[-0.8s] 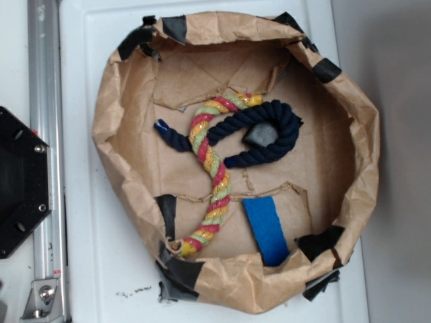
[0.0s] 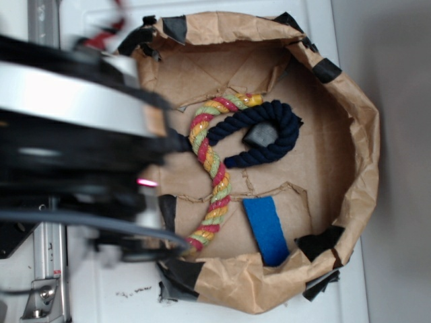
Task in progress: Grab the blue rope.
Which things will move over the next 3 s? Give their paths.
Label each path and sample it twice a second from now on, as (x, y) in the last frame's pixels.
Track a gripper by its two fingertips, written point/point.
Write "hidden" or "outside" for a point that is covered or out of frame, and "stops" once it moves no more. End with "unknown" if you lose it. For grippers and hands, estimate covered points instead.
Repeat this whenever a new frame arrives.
multicolored rope: (212, 168) (212, 168) (212, 168) (214, 170) (217, 172) (219, 175) (221, 176)
black robot gripper: (94, 225)/(94, 94) (210, 188)/(210, 86) (263, 167)/(259, 93) (274, 169)/(269, 111) (268, 182)/(265, 135) (263, 194)/(261, 158) (259, 202)/(259, 172)

